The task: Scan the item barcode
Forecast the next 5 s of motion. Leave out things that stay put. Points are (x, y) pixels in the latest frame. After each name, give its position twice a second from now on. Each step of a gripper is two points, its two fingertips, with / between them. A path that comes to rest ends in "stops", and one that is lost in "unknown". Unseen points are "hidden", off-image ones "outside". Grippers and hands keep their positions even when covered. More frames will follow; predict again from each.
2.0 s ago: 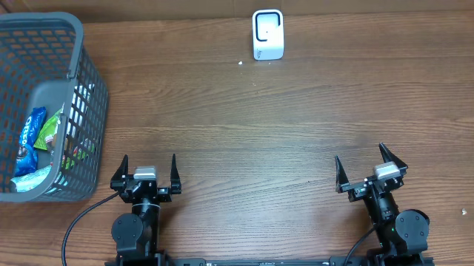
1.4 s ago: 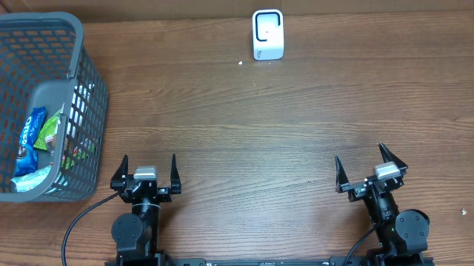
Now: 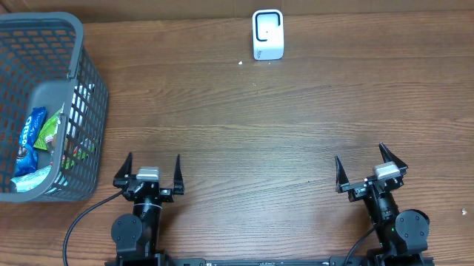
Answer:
robot's left gripper: (134, 154)/(175, 156) (132, 149)/(175, 154) (132, 119)/(176, 126) (111, 113)/(159, 111) (95, 73)/(144, 66) (30, 71)/(75, 43) (9, 88)/(52, 57) (15, 95)/(54, 64) (7, 107)/(39, 78) (37, 109)/(65, 90) (65, 112)/(88, 100)

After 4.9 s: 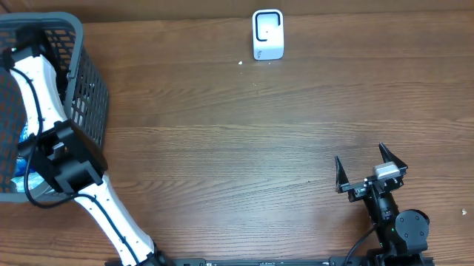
white tube with gold cap: (71, 117) (68, 116) (54, 102) (67, 67) (127, 50) (224, 87) (285, 115) (288, 120) stops
robot's left gripper: (61, 111)/(86, 96) (77, 111)/(77, 111) (55, 99)/(55, 99) outside (129, 57)/(129, 57) (224, 87)/(224, 87) (290, 113)/(291, 113) (279, 112)/(293, 110) (197, 35)/(227, 26) outside/(5, 62) outside/(17, 99)

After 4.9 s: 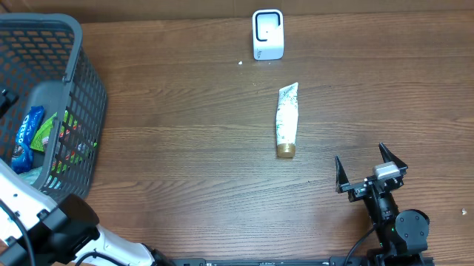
green snack bag: (62, 140) (62, 140) (62, 140) (62, 140) (62, 140) (38, 115) (54, 84) (155, 73) (194, 91) (218, 118) (227, 129)
robot's left gripper: outside/(12, 99) (7, 135)/(32, 104) (24, 142)/(47, 115) (47, 149)/(70, 125) (70, 150)/(76, 143) (54, 132)/(54, 132) (2, 72)/(2, 71) (155, 72)/(155, 72) (219, 117)/(220, 117) (220, 129)/(239, 126) (180, 69)/(208, 62)

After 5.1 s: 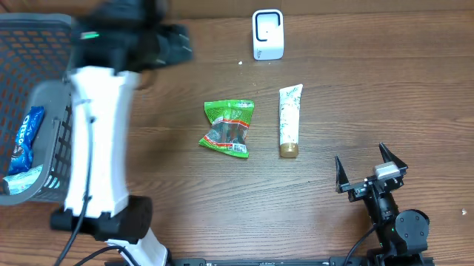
blue Oreo pack: (26, 140) (26, 140) (26, 140) (26, 140) (22, 137) (16, 134) (16, 134) (16, 134) (15, 134) hidden (18, 80)
pale teal packet: (32, 180) (32, 180) hidden (32, 180) (27, 177) (21, 173) (21, 173) (21, 173) (21, 173) (25, 172) hidden
robot's left gripper: (147, 56)/(179, 45) outside/(2, 62) outside/(9, 83) outside/(30, 100) (5, 118)/(33, 104) (23, 127)/(48, 115) (22, 114)/(47, 107) (24, 107)/(40, 104) (31, 110)/(32, 110) (56, 95)/(57, 94) (4, 39)/(5, 38)

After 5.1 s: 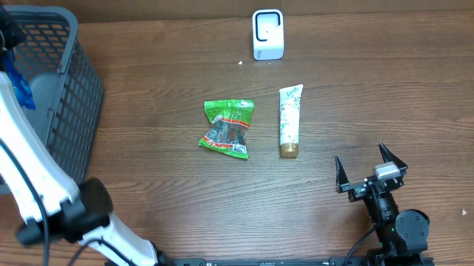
blue Oreo pack: (18, 80) (115, 99) (175, 113) (193, 131) stops
robot's left gripper: outside (126, 51)/(126, 51) (200, 92)/(200, 92) (190, 107)/(214, 102) (117, 57)/(146, 44) outside (18, 153)/(34, 132) (31, 181)/(46, 157) (23, 178)/(38, 149) (32, 180)/(44, 157) (43, 168)/(44, 167)

